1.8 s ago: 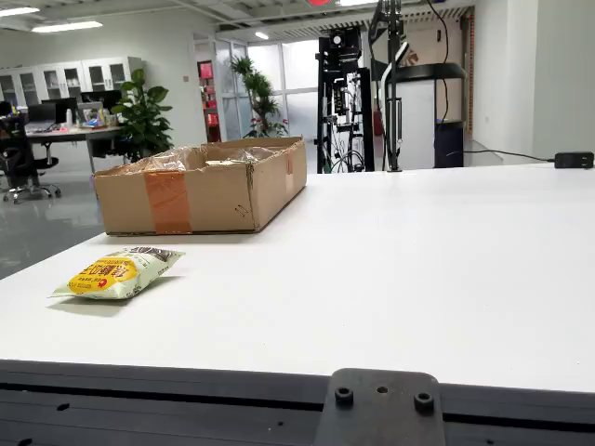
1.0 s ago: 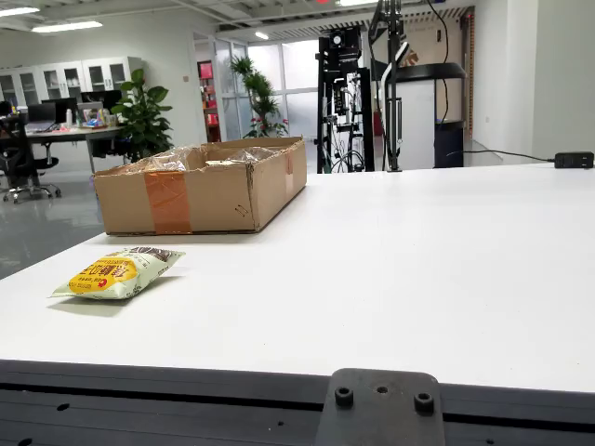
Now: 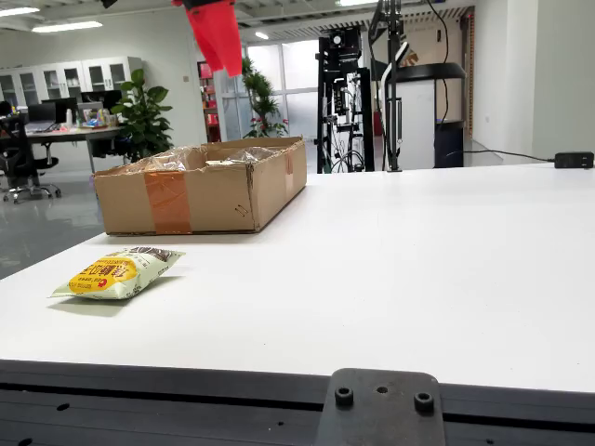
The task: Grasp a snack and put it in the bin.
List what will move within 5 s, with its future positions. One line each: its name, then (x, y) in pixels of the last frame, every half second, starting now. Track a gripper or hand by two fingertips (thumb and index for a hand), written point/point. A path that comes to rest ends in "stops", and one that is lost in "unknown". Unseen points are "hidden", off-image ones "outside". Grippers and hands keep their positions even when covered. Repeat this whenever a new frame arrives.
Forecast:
yellow and pale green snack bag: (119, 273) (119, 273) (119, 273) (119, 273) (119, 273) (119, 273) (124, 274) (136, 270) (149, 255) (148, 191) (154, 120)
red two-finger gripper: (217, 70)/(234, 74) (162, 128)/(186, 129) (115, 168)/(142, 169) (94, 203)/(121, 207) (101, 236)/(130, 242) (104, 249)/(136, 255) (109, 263)/(143, 271) (139, 275)/(159, 285) (166, 270)/(172, 278) (165, 208)/(169, 213) (172, 136)/(176, 138)
passerby's hand: outside outside outside outside outside outside outside outside outside (56, 129)/(64, 134) (26, 144)/(34, 148)

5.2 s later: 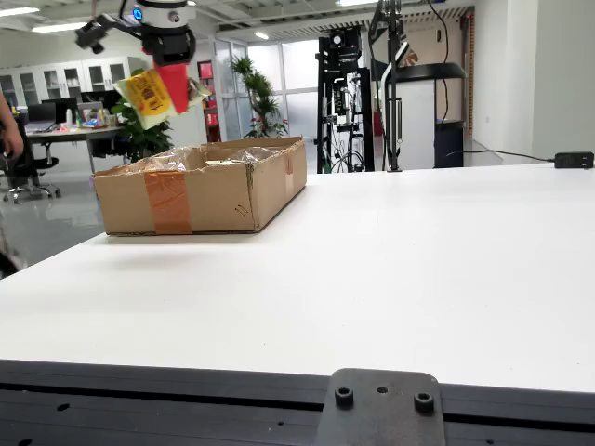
yellow and pale green snack bag: (161, 97) (196, 89) (224, 163) stops
red two-finger gripper: (178, 111)/(182, 112) (209, 104)/(212, 105) (211, 110)/(209, 108) (230, 58)/(232, 57) (208, 35)/(211, 35) (185, 12)/(190, 13) (178, 4)/(184, 6) outside outside outside outside

